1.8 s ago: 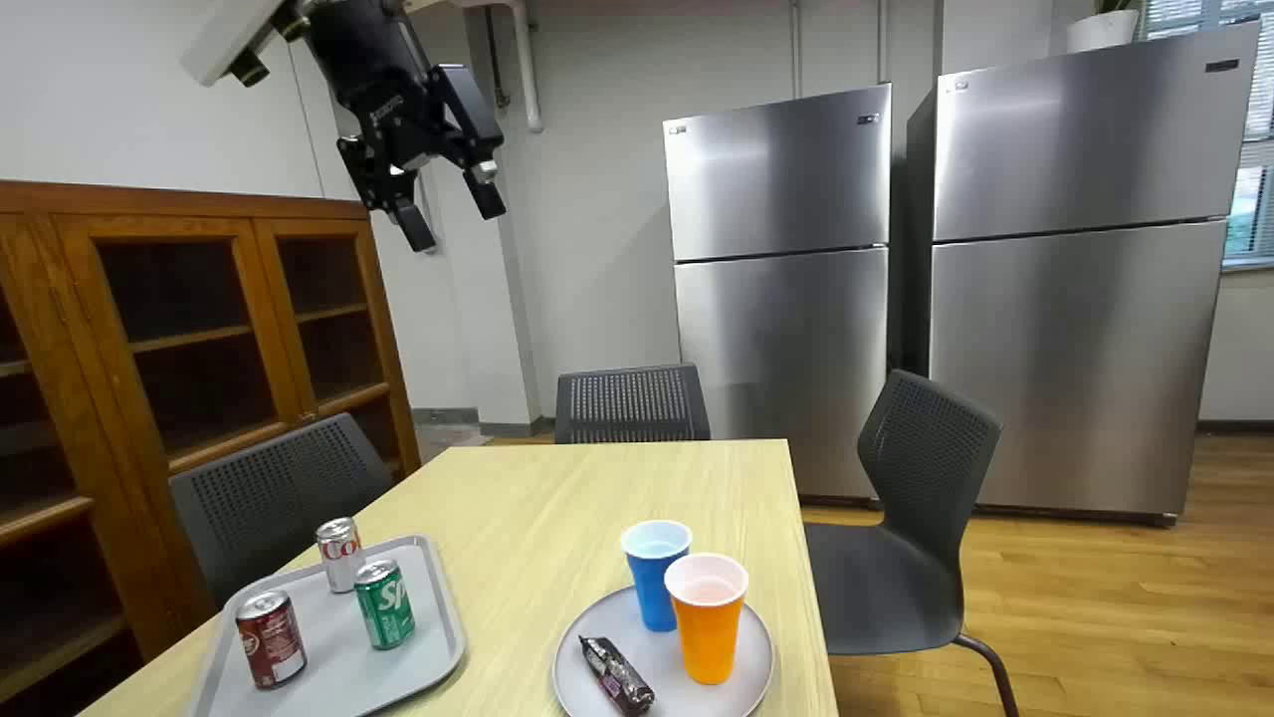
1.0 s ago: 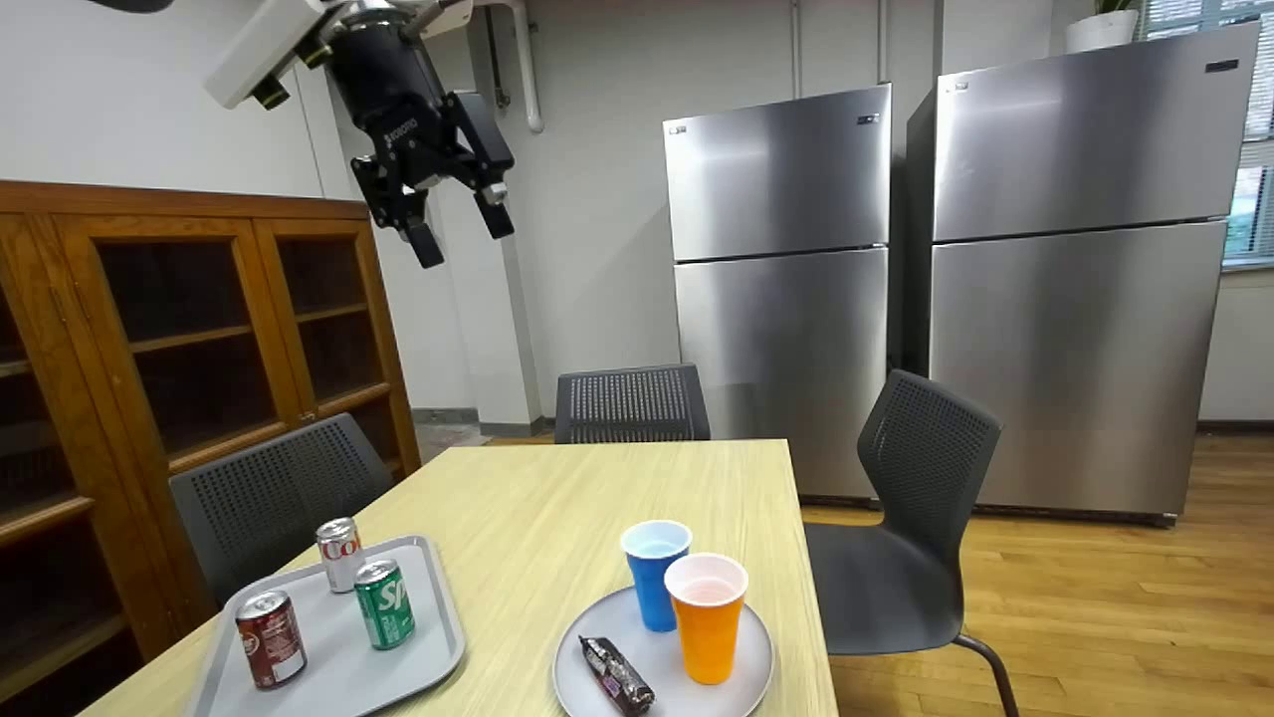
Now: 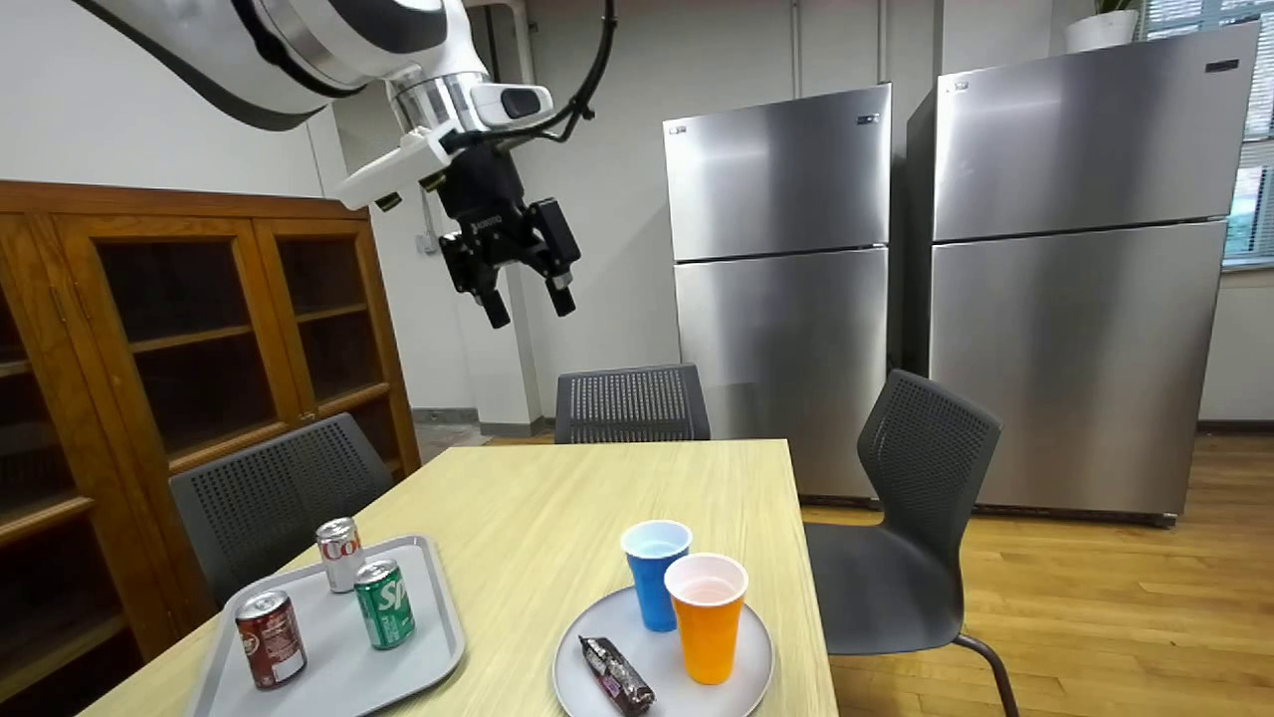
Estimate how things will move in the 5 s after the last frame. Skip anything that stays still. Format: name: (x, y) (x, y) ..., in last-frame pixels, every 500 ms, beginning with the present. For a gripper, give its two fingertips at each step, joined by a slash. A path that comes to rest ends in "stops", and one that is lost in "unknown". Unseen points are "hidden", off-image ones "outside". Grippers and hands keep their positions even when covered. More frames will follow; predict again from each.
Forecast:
gripper: (569, 312)/(506, 326) (584, 342)/(523, 348) (593, 369)/(535, 370) (601, 395)/(546, 392) (613, 419)/(560, 415) (629, 445)/(578, 439) (639, 474)/(590, 465) (644, 501)/(598, 488) (653, 527)/(608, 512) (656, 550)/(614, 534) (649, 552)/(632, 544)

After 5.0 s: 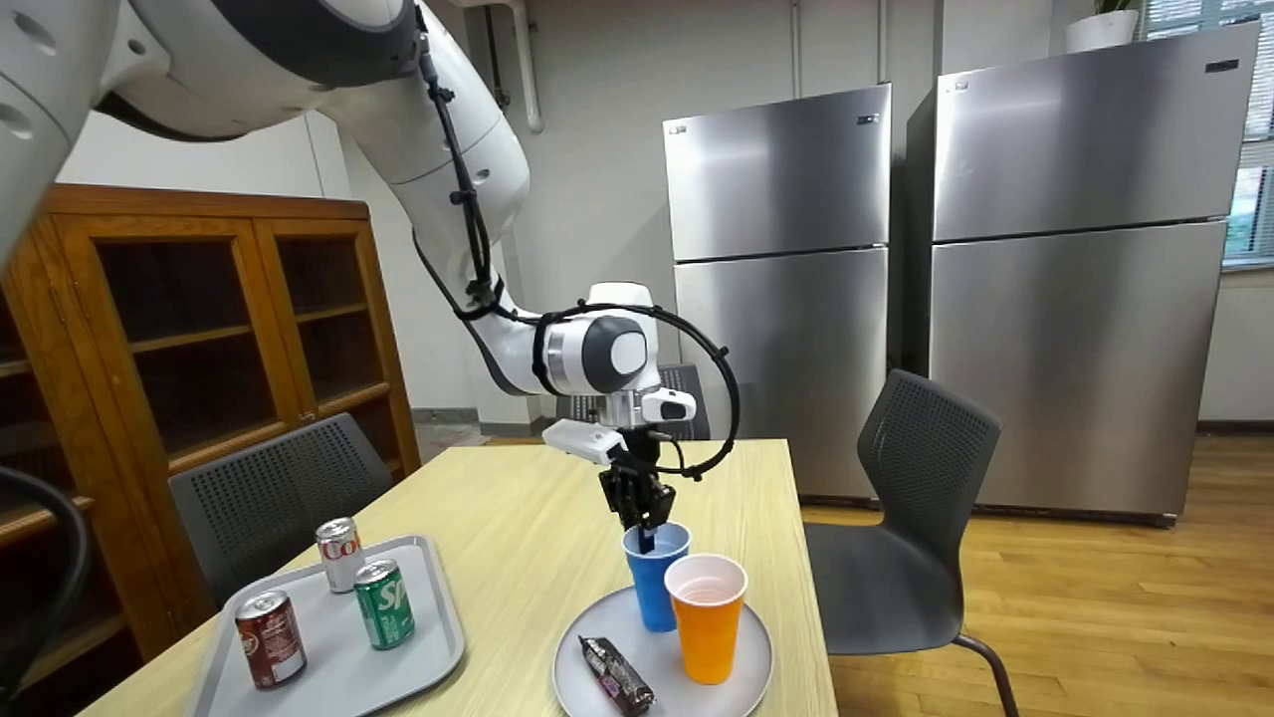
blue plastic cup: (659, 576) (663, 559) (619, 517) (576, 481) (548, 479) (527, 490) (512, 503) (506, 511) (504, 516) stops
gripper: (649, 552)/(632, 544) (647, 533)/(645, 532) (613, 480)/(611, 480) (560, 459)/(558, 458) (535, 460)/(533, 460) (513, 471)/(511, 470) (497, 484)/(495, 484) (493, 492)/(491, 492) (494, 498)/(493, 498) (503, 489)/(484, 489) (512, 454)/(479, 454)

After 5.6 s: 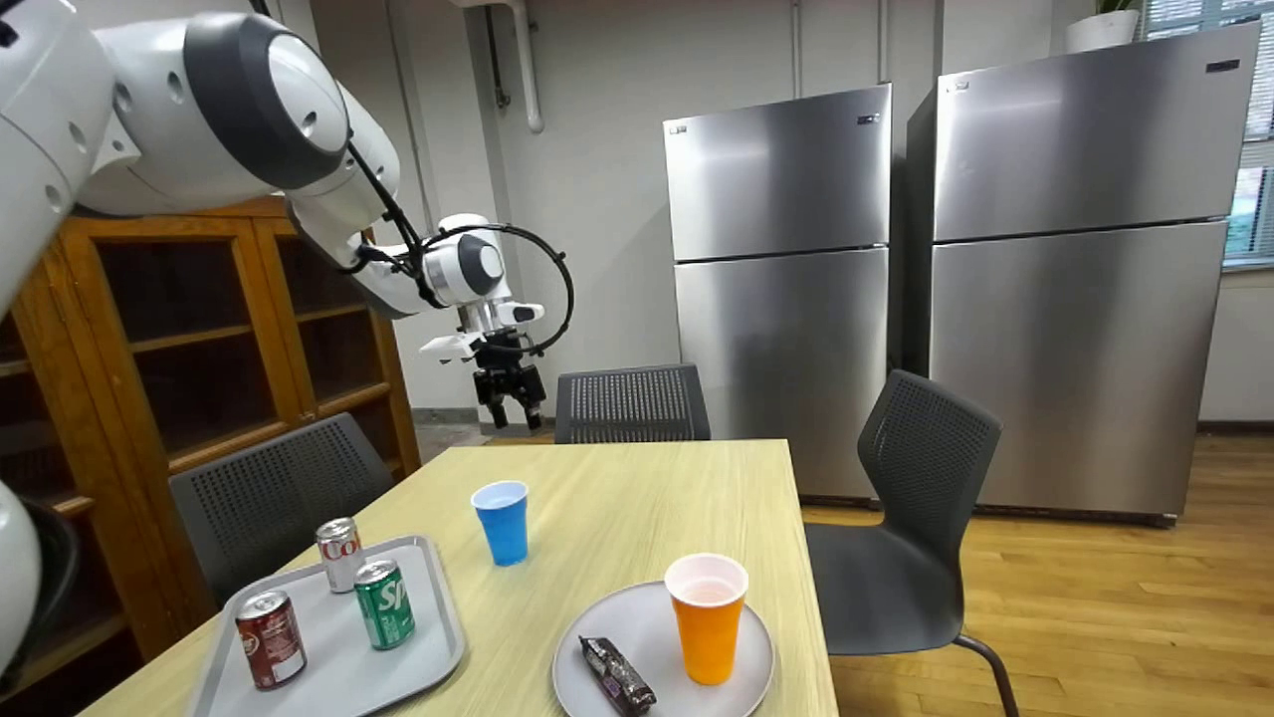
orange plastic cup: (707, 615) (707, 615) (707, 615) (707, 615) (707, 615) (707, 615) (707, 615) (707, 615) (707, 615) (713, 612) (706, 573)
gripper: (537, 427)/(505, 427) (568, 419)/(534, 418) (593, 423)/(558, 419) (628, 442)/(588, 436) (658, 468)/(614, 459) (673, 499)/(629, 486) (690, 541)/(644, 524) (698, 581)/(653, 561) (693, 604)/(659, 586) (696, 591)/(687, 587) (693, 554)/(691, 553)

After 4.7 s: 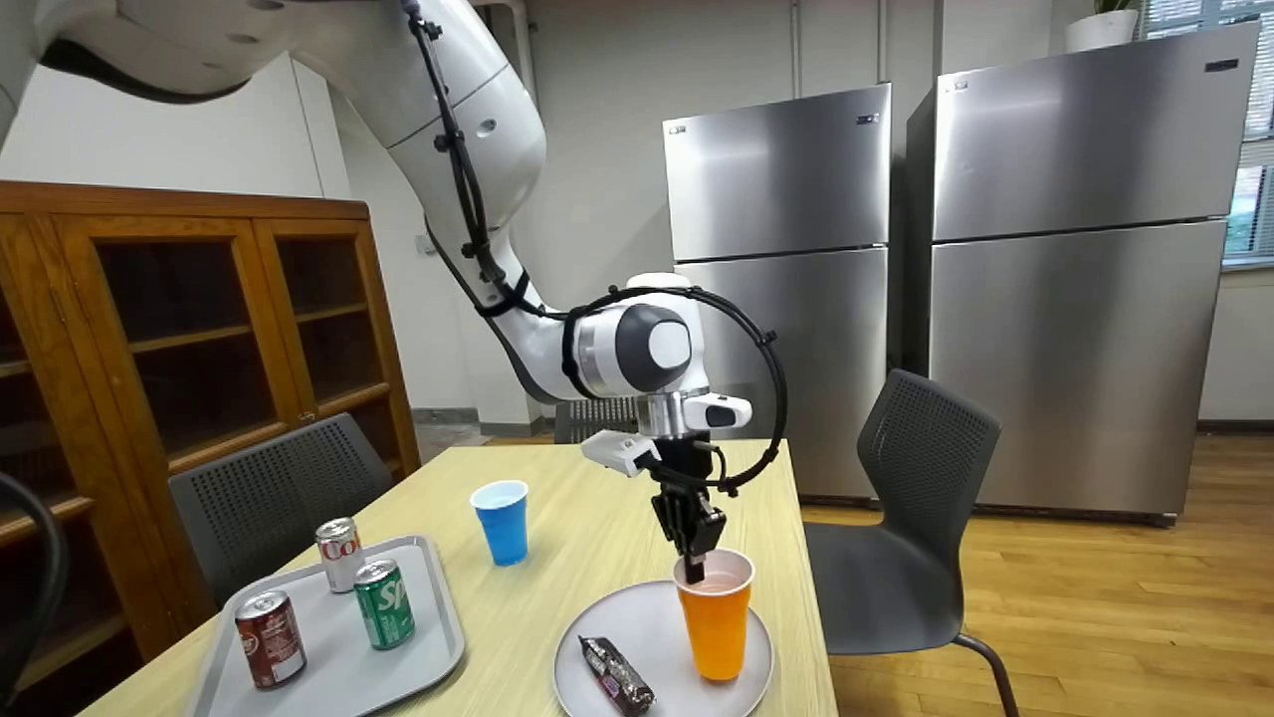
orange plastic cup: (715, 611) (699, 554) (649, 498) (612, 473) (592, 472) (578, 484) (570, 503) (567, 517) (567, 526) stops
gripper: (697, 582)/(695, 581) (683, 530)/(681, 529) (634, 480)/(632, 479) (596, 454)/(594, 453) (577, 455)/(576, 455) (562, 471)/(560, 471) (555, 489)/(554, 489) (552, 502)/(551, 502) (554, 510)/(549, 510) (565, 489)/(538, 489) (573, 444)/(531, 446)

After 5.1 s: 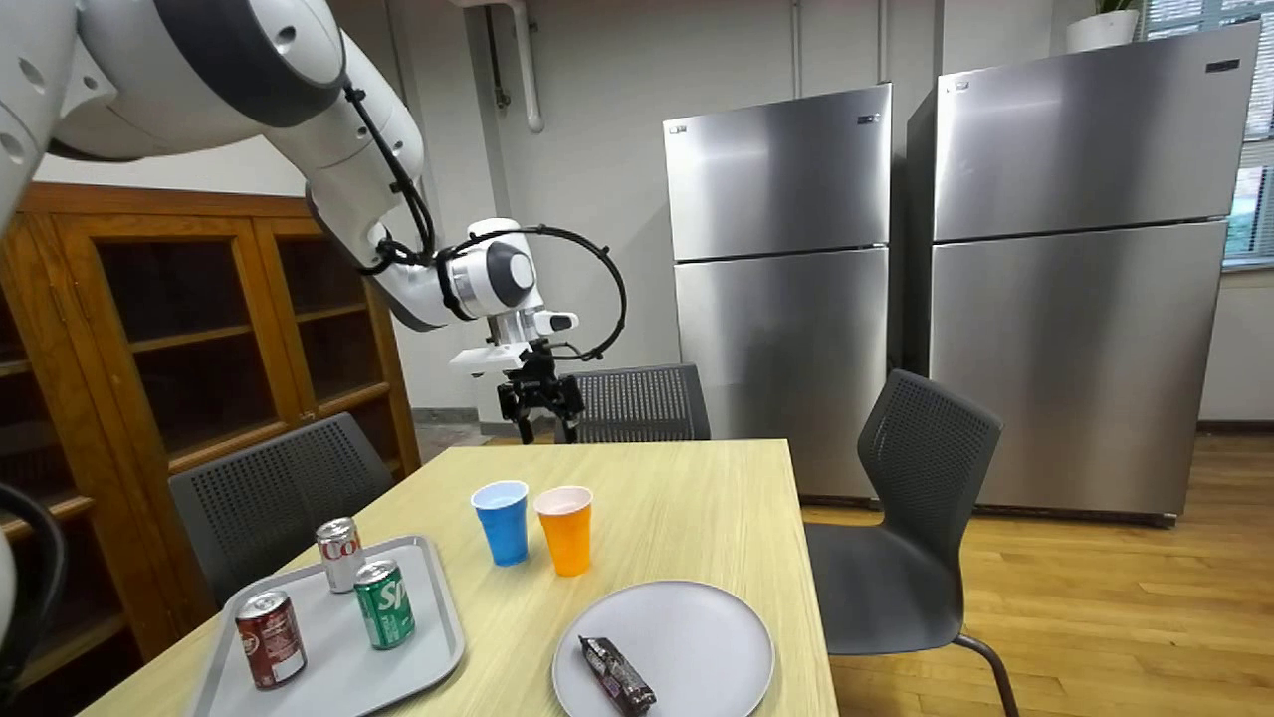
gripper: (574, 441)/(532, 443) (587, 431)/(537, 436) (603, 454)/(543, 464) (610, 494)/(542, 509) (609, 541)/(536, 557) (615, 570)/(540, 588) (620, 596)/(546, 618) (628, 603)/(557, 629) (633, 627)/(563, 653) (636, 644)/(568, 670) (639, 651)/(571, 677)

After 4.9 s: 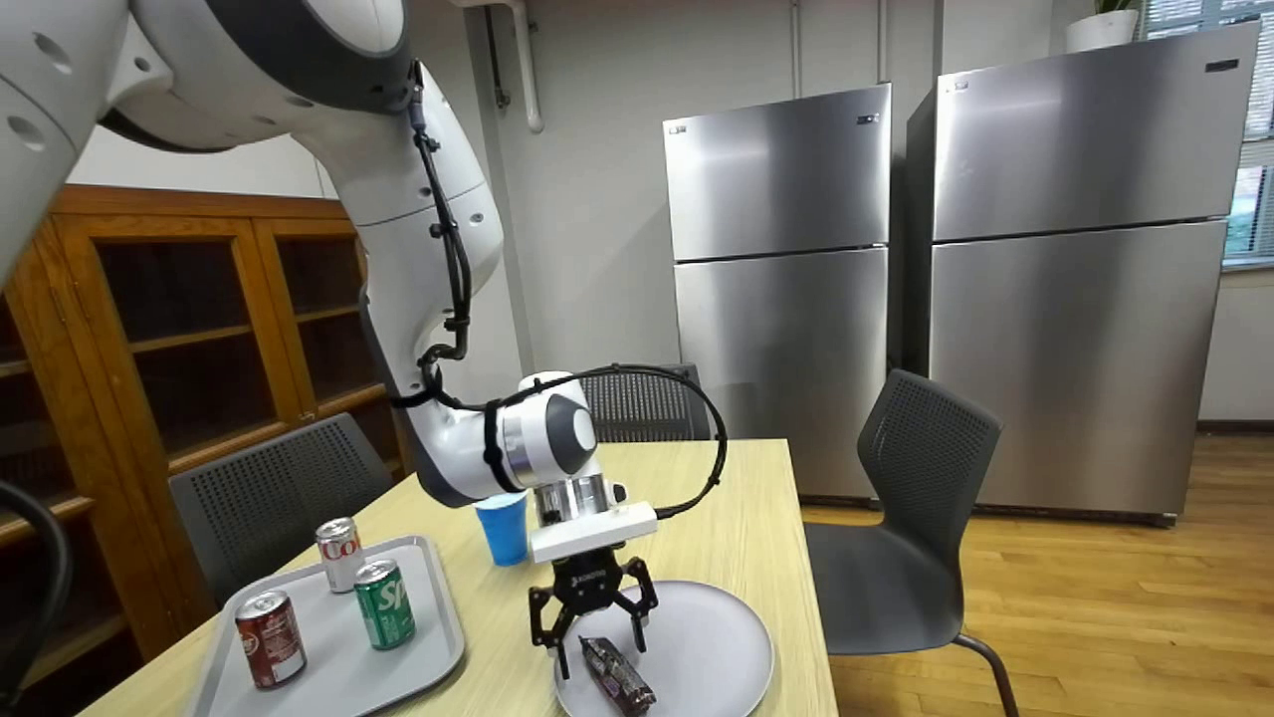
dark wrapped snack bar: (617, 675) (617, 675) (621, 674) (624, 664) (615, 641) (598, 617) (560, 604) (523, 603) (500, 607) (501, 615) (502, 625)
gripper: (639, 650)/(570, 676) (642, 653)/(575, 679) (635, 663)/(601, 677) (628, 662)/(613, 668) (622, 637)/(610, 642) (600, 611)/(587, 616) (561, 596)/(548, 602) (520, 599)/(507, 604) (508, 600)/(495, 605) (510, 608)/(497, 612) (512, 620)/(499, 624)

